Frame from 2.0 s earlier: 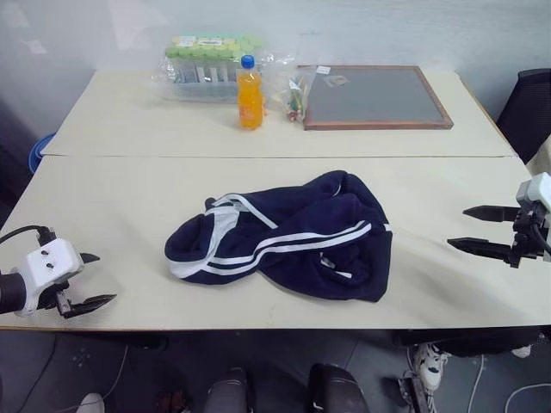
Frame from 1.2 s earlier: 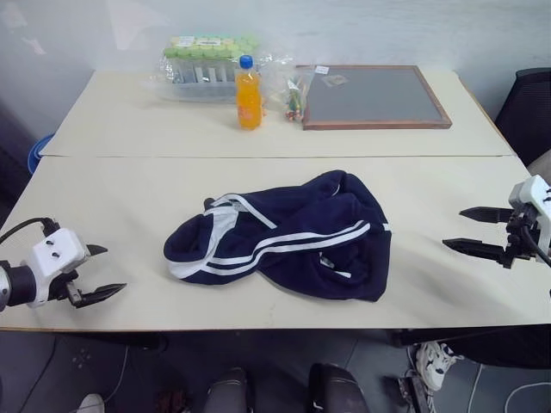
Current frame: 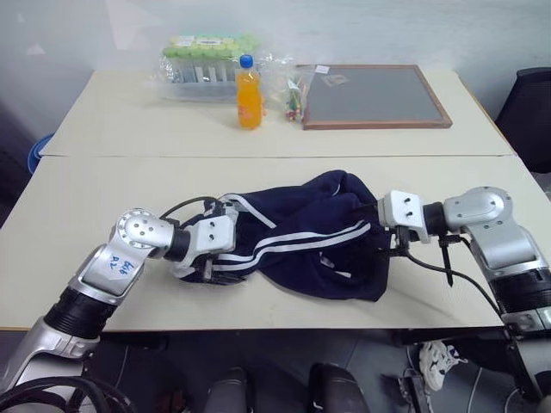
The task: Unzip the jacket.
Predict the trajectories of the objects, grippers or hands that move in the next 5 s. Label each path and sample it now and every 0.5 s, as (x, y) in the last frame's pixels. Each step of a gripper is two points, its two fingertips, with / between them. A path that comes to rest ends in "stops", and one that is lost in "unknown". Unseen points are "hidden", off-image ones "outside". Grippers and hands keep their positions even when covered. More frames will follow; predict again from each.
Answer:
navy jacket with white stripes: (291, 238) (291, 238) (297, 246) (298, 251) (296, 252) (294, 252) (292, 252) (284, 242) (282, 242) (283, 245) (285, 245)
left gripper: (250, 244)/(246, 279) (241, 262)/(240, 268) (235, 283)/(233, 288) (232, 288)/(231, 293) (228, 256)/(228, 292) (244, 221)/(244, 256) (244, 216)/(244, 250) (239, 218)/(241, 253) (236, 221)/(238, 255) (235, 222)/(237, 255) (239, 229)/(238, 263)
right gripper: (349, 212)/(350, 252) (355, 219)/(356, 225) (381, 303)/(381, 311) (368, 311)/(368, 318) (372, 221)/(372, 275) (334, 210)/(329, 237) (331, 218)/(331, 224) (306, 156)/(306, 162) (302, 154)/(300, 168) (321, 155)/(309, 180) (353, 240)/(353, 275)

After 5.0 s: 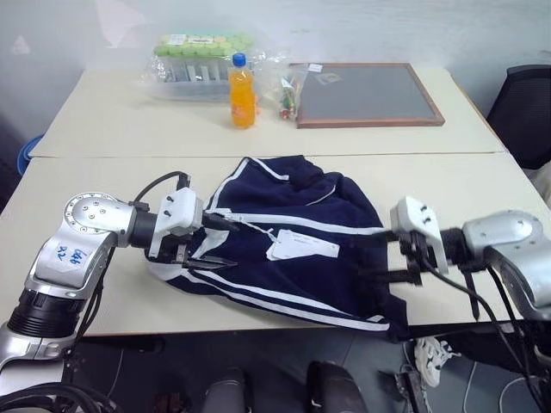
white paper zipper tag: (301, 246) (305, 248) (309, 250) (311, 252) (310, 253) (309, 253) (308, 252) (306, 250) (311, 240) (313, 233) (316, 228)
left gripper: (239, 229)/(238, 263) (237, 223)/(236, 259) (234, 218)/(233, 254) (234, 211)/(232, 242) (235, 208)/(235, 241) (236, 213)/(235, 245) (236, 213)/(236, 246) (237, 213)/(236, 246) (238, 212)/(237, 244) (242, 210)/(240, 243) (243, 208)/(242, 239)
right gripper: (353, 240)/(353, 275) (358, 260)/(360, 295) (363, 280)/(367, 314) (346, 262)/(339, 289) (305, 254)/(300, 278) (305, 247)/(294, 280) (302, 241)/(292, 274) (299, 236)/(290, 268) (309, 230)/(302, 251) (306, 233)/(305, 240) (312, 225)/(311, 231)

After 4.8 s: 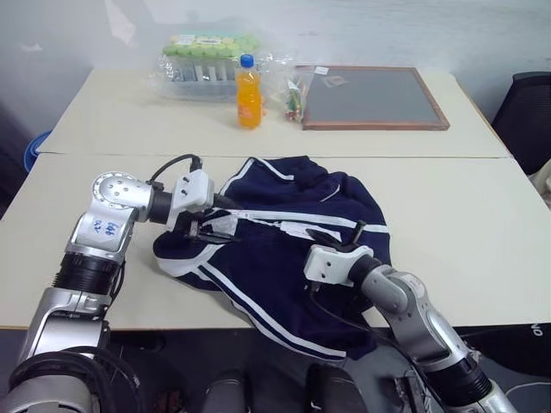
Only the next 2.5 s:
white paper zipper tag: (312, 232) (323, 221) (348, 206) (377, 214) (405, 222) (424, 228)
left gripper: (243, 207)/(241, 240) (242, 210)/(243, 237) (242, 212)/(244, 235) (223, 210)/(225, 238) (204, 208)/(206, 240) (168, 198)/(171, 234)
right gripper: (306, 230)/(305, 236) (322, 219)/(320, 224) (352, 206)/(350, 211) (389, 205)/(382, 218) (426, 204)/(414, 226) (467, 199)/(453, 231)

